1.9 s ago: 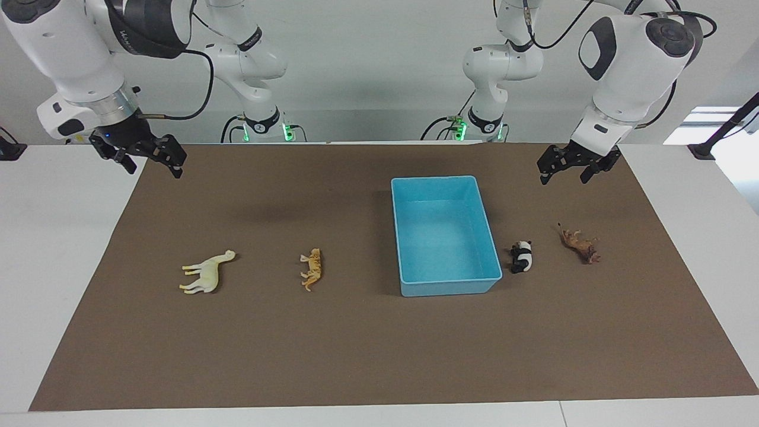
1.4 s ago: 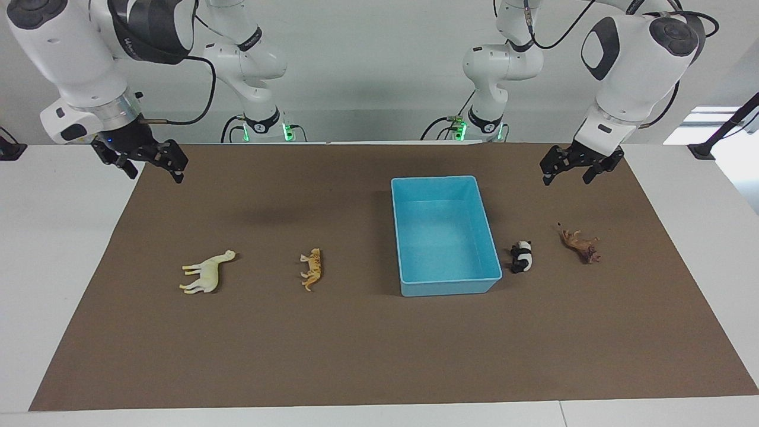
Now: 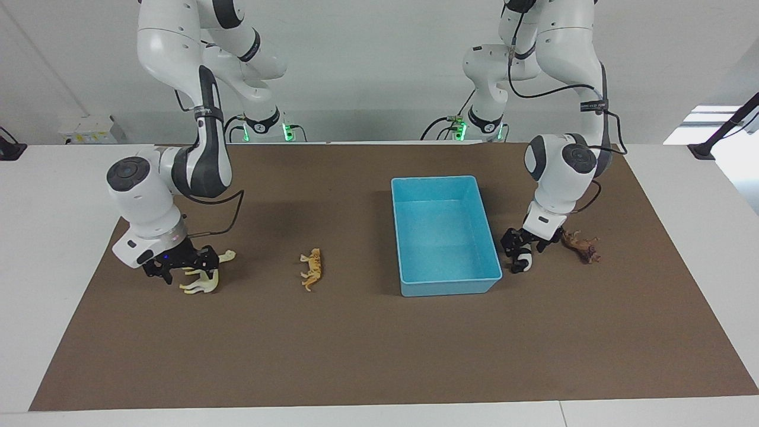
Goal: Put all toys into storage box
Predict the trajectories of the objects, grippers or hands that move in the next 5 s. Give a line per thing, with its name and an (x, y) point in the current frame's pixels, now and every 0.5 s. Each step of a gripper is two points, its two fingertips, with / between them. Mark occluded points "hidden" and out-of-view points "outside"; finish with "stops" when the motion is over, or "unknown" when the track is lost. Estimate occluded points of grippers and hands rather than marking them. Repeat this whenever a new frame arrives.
cream toy horse: (208, 273) (208, 273) (208, 273) (207, 273) (206, 274) (232, 263) (381, 223) (444, 221) (457, 234) stops
toy panda: (521, 256) (525, 256) (535, 248) (490, 240) (436, 232) stops
brown toy lion: (580, 246) (580, 246) (580, 246) (580, 246) (580, 246) (580, 246) (580, 246) (580, 246) (579, 246) (578, 242) (528, 231)
robot's left gripper: (510, 255)/(539, 251) (519, 259)/(534, 257) (533, 248)/(548, 244) (449, 227)/(465, 220) (491, 228)/(520, 214) (573, 234)/(602, 225) (600, 250)/(630, 242) (580, 260)/(609, 253) (578, 260)/(602, 254) (584, 259)/(597, 256) (542, 243)/(554, 236)
robot's right gripper: (171, 282)/(209, 278) (183, 285)/(219, 279) (184, 288)/(218, 282) (192, 283)/(225, 278) (202, 283)/(219, 280) (224, 273)/(240, 271) (377, 232)/(394, 229) (437, 223)/(456, 222) (398, 219)/(433, 225) (333, 251)/(369, 255) (304, 266)/(338, 268)

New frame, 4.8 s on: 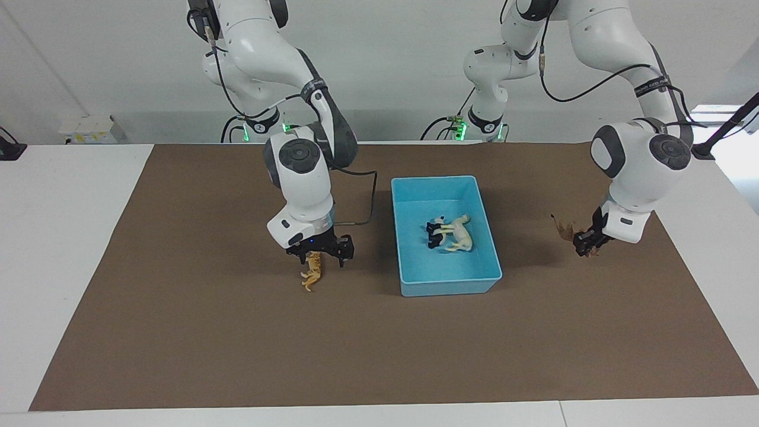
orange toy tiger: (312, 269) (312, 269) (312, 270) (314, 271) (315, 271) (315, 263) (375, 232) (447, 234) (453, 269) stops
brown toy lion: (576, 238) (475, 227) (449, 238) stops
robot's left gripper: (580, 252)/(593, 247) (474, 237)/(486, 229) (476, 228)/(501, 209) (543, 177)/(577, 166) (545, 169)/(580, 162) (549, 168)/(585, 165) (544, 172)/(580, 170) (544, 171)/(580, 169) (551, 169)/(587, 166) (542, 162)/(580, 160) (540, 161)/(578, 160)
robot's right gripper: (305, 262)/(340, 265) (299, 268)/(333, 268) (299, 272)/(332, 272) (305, 279)/(321, 279) (308, 280)/(316, 279) (305, 271)/(314, 271) (353, 236)/(363, 236) (445, 237)/(455, 236) (410, 221)/(445, 226) (251, 248)/(292, 248) (151, 213)/(194, 215)

